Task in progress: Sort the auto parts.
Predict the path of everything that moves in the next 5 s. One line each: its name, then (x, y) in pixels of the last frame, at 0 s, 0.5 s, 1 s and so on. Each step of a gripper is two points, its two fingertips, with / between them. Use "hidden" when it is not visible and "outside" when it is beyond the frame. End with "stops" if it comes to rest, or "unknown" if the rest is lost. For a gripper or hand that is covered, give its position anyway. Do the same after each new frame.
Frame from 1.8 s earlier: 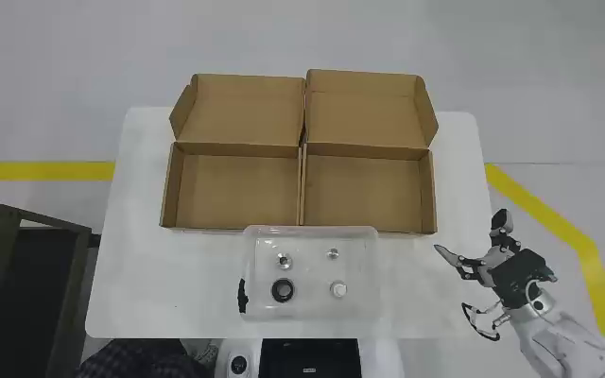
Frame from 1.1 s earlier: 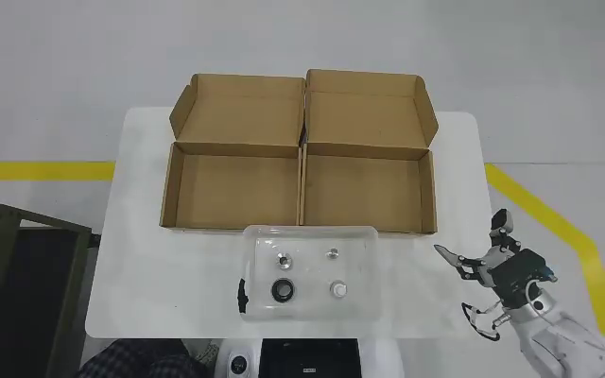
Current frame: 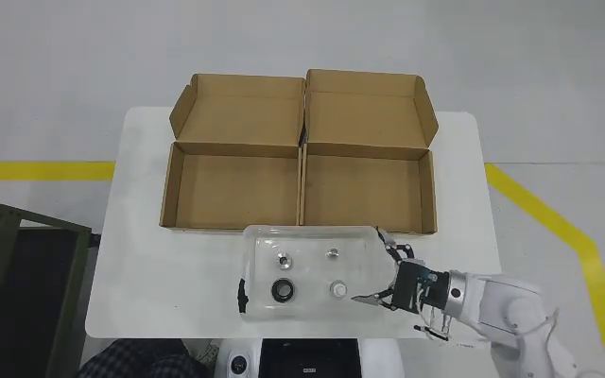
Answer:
white dropper bottle: (338, 289) (338, 289) (338, 289) (338, 289) (338, 289) (337, 289) (335, 253) (333, 218) (327, 199) (317, 191) (324, 164)
robot's right gripper: (353, 300)/(373, 229) (336, 312)/(347, 242) (335, 311)/(346, 244) (333, 302)/(342, 253) (328, 302)/(331, 271) (325, 297)/(326, 274) (315, 277)/(319, 251) (319, 224)/(328, 199) (327, 203)/(337, 179) (305, 200)/(315, 179) (313, 167)/(324, 151)

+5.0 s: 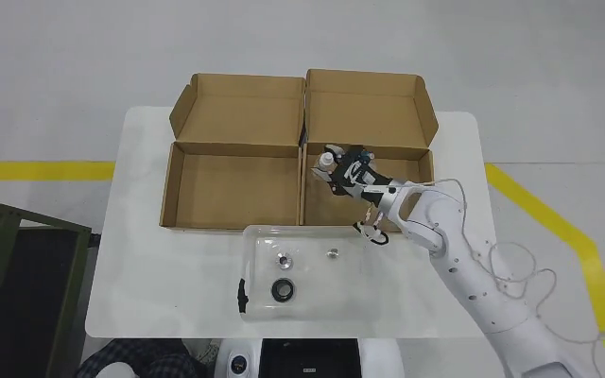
small vial with silver cap: (333, 254) (333, 254) (333, 254) (333, 254) (333, 254) (333, 254) (333, 254) (333, 254) (330, 255) (323, 258) (315, 260)
white handheld controller: (116, 375) (128, 366) (131, 365) (121, 373) hidden hidden hidden hidden hidden hidden hidden
robot's right gripper: (313, 167)/(324, 151) (313, 161)/(324, 147) (311, 163)/(322, 150) (306, 178)/(340, 134) (304, 214)/(333, 153) (316, 285)/(332, 216) (328, 293)/(341, 229) (326, 292)/(336, 239) (327, 277)/(334, 242) (326, 258)/(328, 249) (314, 264)/(315, 257)

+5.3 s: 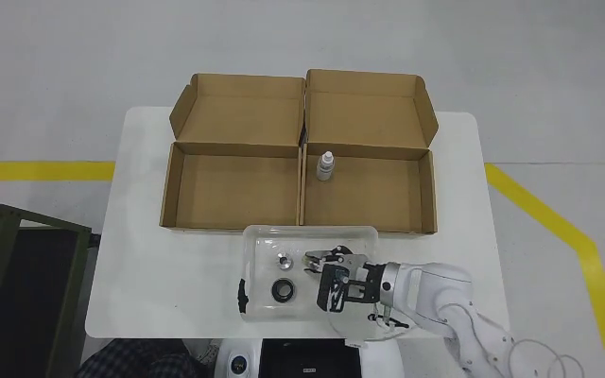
small vial with silver cap: (311, 262) (305, 237) (320, 209) (340, 197) (346, 194) (349, 193) (348, 183) (351, 173) (353, 170) (353, 170) (347, 172)
robot's right gripper: (305, 264)/(307, 256) (298, 240)/(300, 231) (323, 206)/(326, 197) (346, 197)/(348, 187) (353, 194)/(356, 184) (353, 194)/(356, 184) (351, 181)/(354, 172) (351, 169)/(355, 163) (354, 166)/(358, 162) (348, 165)/(352, 162) (342, 168)/(346, 164)

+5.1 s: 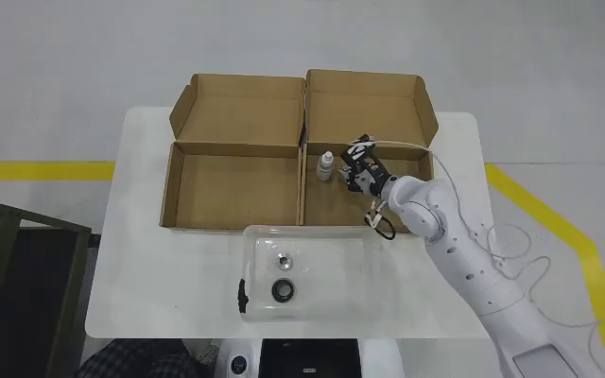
robot's right gripper: (341, 169)/(345, 165) (331, 176)/(349, 161) (330, 185)/(352, 163) (292, 238)/(309, 200) (274, 275)/(280, 230) (278, 274)/(282, 235) (281, 273)/(284, 237) (280, 272)/(282, 241) (279, 266)/(280, 249) (274, 267)/(274, 249) (270, 259)/(271, 239)

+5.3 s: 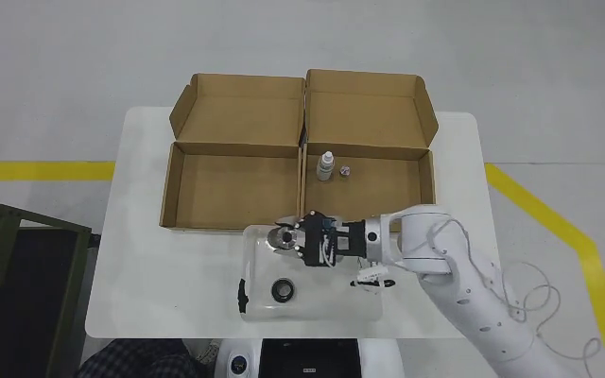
silver metal bushing: (282, 237) (305, 215) (329, 192) (309, 184) (287, 172) (272, 169) hidden hidden hidden hidden (273, 172)
robot's right gripper: (275, 247)/(277, 226) (300, 215)/(304, 192) (318, 200)/(324, 179) (301, 197)/(307, 178) (278, 178)/(286, 164) (265, 168)/(275, 156) (266, 168)/(276, 157) (267, 170)/(276, 160) (261, 176)/(274, 160) (249, 175)/(264, 155) (246, 196)/(260, 166)

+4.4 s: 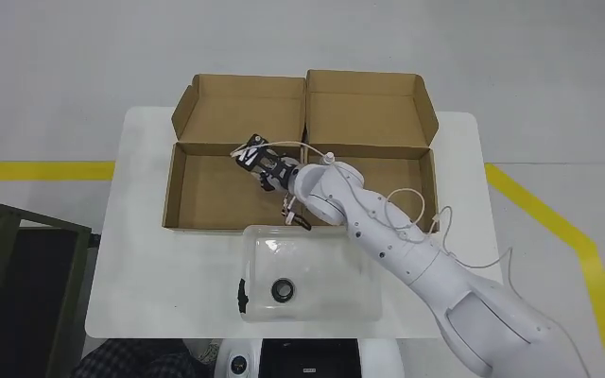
black ring bearing: (283, 290) (283, 290) (283, 290) (283, 290) (283, 290) (283, 290) (283, 290) (277, 290) (277, 283) (284, 264) (294, 243)
robot's right gripper: (253, 175)/(267, 155) (244, 187)/(259, 160) (260, 238)/(267, 203) (274, 291)/(273, 254) (278, 311)/(274, 269) (283, 311)/(278, 266) (281, 309)/(276, 265) (277, 302)/(273, 276) (275, 296)/(272, 268) (280, 279)/(279, 248) (288, 256)/(291, 225)

